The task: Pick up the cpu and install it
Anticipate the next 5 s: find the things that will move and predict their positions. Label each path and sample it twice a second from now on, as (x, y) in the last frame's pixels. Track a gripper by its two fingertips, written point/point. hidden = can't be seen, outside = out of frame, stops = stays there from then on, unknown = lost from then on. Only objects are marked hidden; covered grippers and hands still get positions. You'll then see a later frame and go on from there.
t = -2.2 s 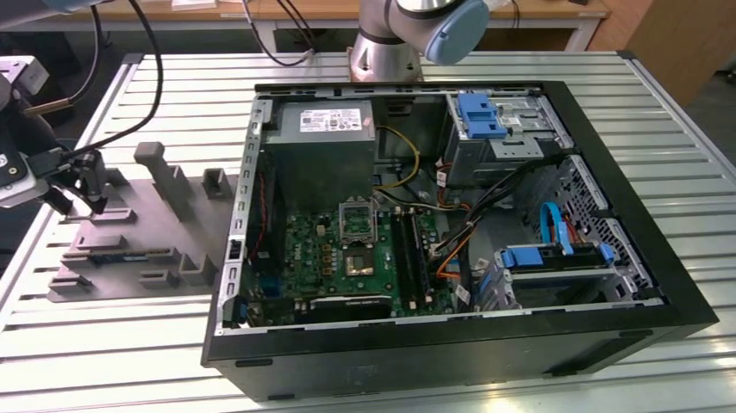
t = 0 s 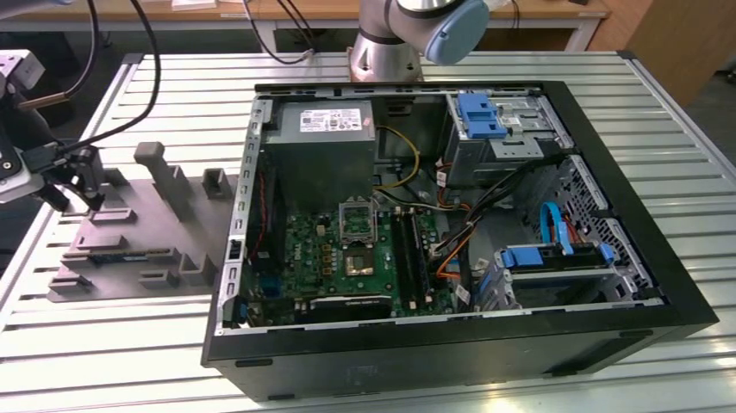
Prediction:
square CPU chip: (76, 211) (75, 210) (74, 209) (72, 208) (72, 207) (70, 206) (69, 204) (67, 203) stops
gripper: (101, 212)/(73, 213) (101, 211)/(72, 213) (100, 210)/(71, 211) (99, 208)/(70, 210) (98, 207)/(69, 209) (97, 206)/(67, 208) (95, 205)/(66, 207) (94, 204)/(65, 206) stops

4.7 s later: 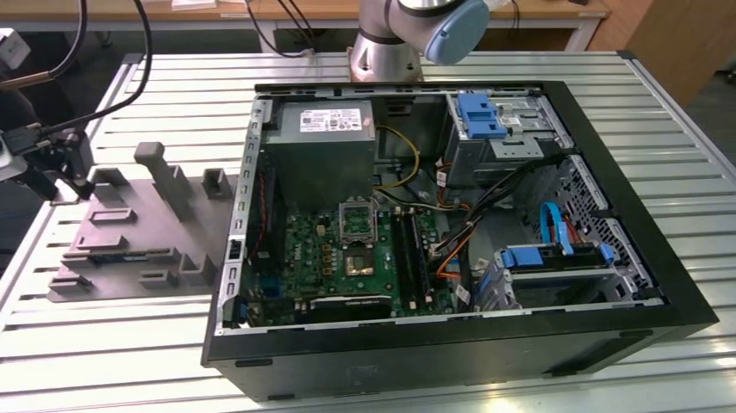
square CPU chip: (64, 200) (64, 199) (63, 198) (61, 197) (60, 195) (59, 194) (57, 193) (56, 192) stops
gripper: (92, 201)/(62, 203) (90, 200)/(61, 202) (90, 199)/(60, 201) (89, 198)/(58, 200) (87, 196)/(57, 198) (86, 195)/(56, 197) (84, 193)/(54, 195) stops

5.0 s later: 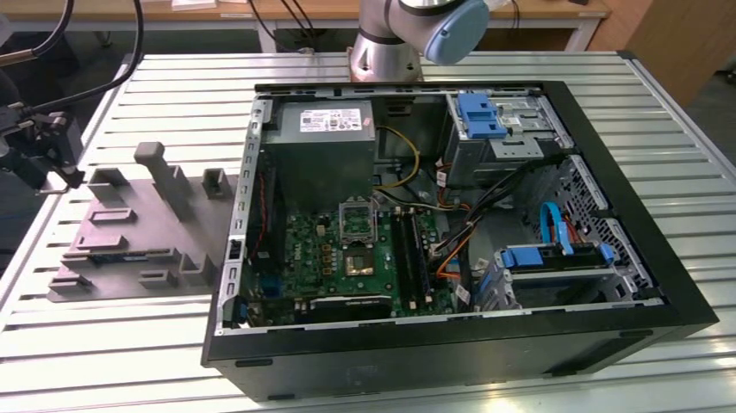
square CPU chip: (53, 188) (52, 187) (51, 187) (51, 186) (50, 185) (49, 185) (47, 182) (46, 181) stops
gripper: (81, 190)/(50, 192) (80, 189)/(49, 191) (80, 188)/(49, 190) (79, 187)/(48, 189) (78, 187)/(47, 189) (78, 186)/(46, 188) (75, 183)/(44, 185) (75, 183)/(43, 185) (74, 182)/(43, 184) stops

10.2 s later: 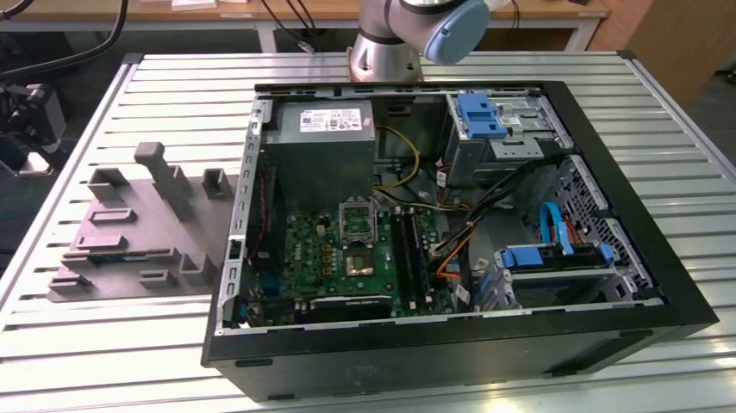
square CPU chip: (33, 170) (33, 169) (31, 168) (30, 167) (28, 165) (25, 163) (24, 160) (22, 159) (20, 157) stops
gripper: (64, 171)/(31, 173) (63, 170)/(30, 172) (62, 169)/(29, 171) (60, 167)/(27, 169) (59, 166)/(25, 168) (57, 164)/(24, 166) (56, 163)/(22, 165) (54, 161)/(21, 163) (53, 159)/(19, 161) stops

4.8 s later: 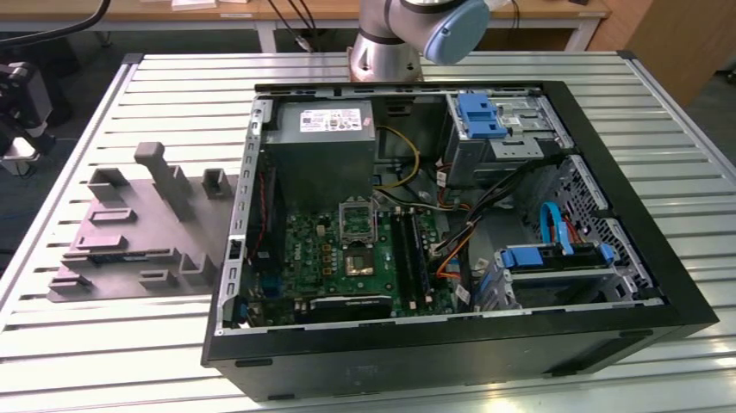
square CPU chip: (17, 155) (16, 153) (14, 151) (13, 149) (10, 147) (8, 145) (6, 143) (4, 140) (2, 138) hidden hidden
gripper: (51, 157)/(16, 159) (49, 155)/(14, 157) (47, 153)/(12, 155) (45, 151)/(10, 153) (43, 149)/(8, 151) (42, 147)/(6, 149) (40, 145)/(4, 147) (38, 143)/(2, 145) (35, 140)/outside (32, 136)/outside (28, 133)/outside

